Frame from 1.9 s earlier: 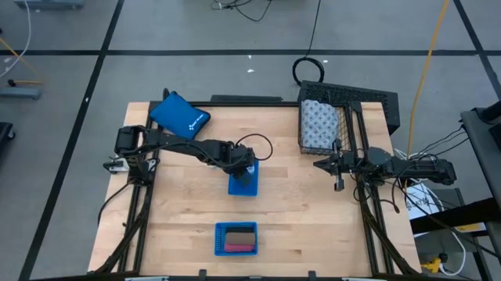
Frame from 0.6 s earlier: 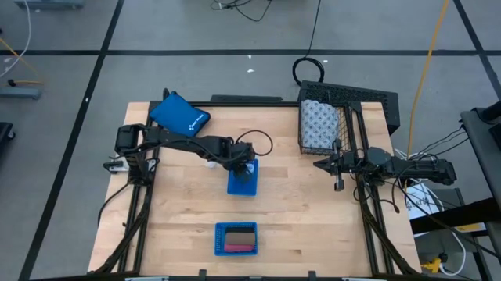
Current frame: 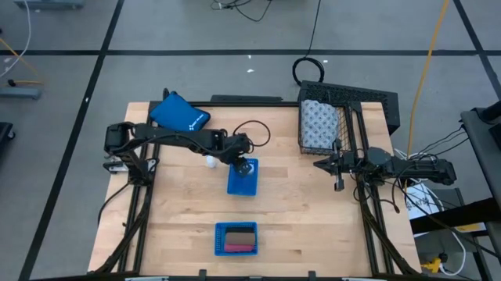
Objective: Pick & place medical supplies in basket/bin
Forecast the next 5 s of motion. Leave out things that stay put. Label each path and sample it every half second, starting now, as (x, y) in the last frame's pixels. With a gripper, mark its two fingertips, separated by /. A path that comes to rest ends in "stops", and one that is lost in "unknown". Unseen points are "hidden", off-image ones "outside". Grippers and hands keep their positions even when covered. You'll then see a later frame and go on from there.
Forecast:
robot's left gripper: (239, 157)/(245, 164) (238, 151)/(243, 158) (218, 149)/(224, 156) (216, 142)/(223, 150) (206, 139)/(212, 144) (210, 140)/(216, 144) (208, 144)/(218, 150) (207, 155)/(218, 161) (205, 158)/(217, 164) (205, 156)/(217, 162) (200, 156)/(213, 160)

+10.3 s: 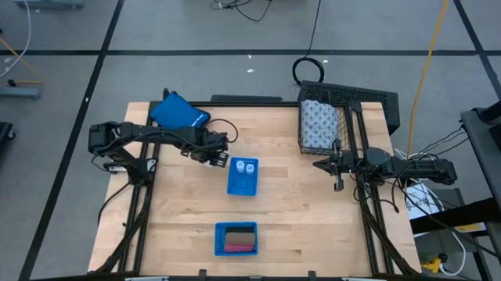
robot's left gripper: (206, 159)/(214, 161) (206, 158)/(213, 161) (206, 158)/(213, 161) (206, 158)/(213, 161) (206, 158)/(212, 160) (224, 153)/(230, 158) (238, 163)/(243, 169) (239, 179)/(243, 186) (240, 178)/(244, 185) (241, 178)/(246, 185) (240, 172)/(246, 180)

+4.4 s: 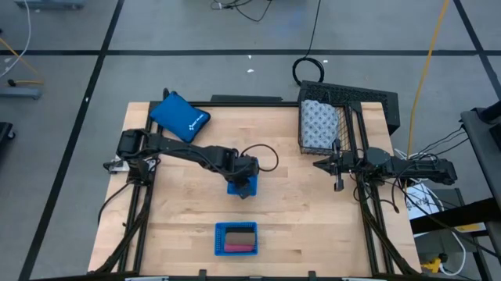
robot's left gripper: (241, 178)/(246, 185) (240, 174)/(246, 183) (238, 157)/(243, 166) (202, 127)/(210, 137) (194, 128)/(198, 139) (185, 134)/(187, 146) (195, 147)/(195, 159) (198, 151)/(199, 163) stops

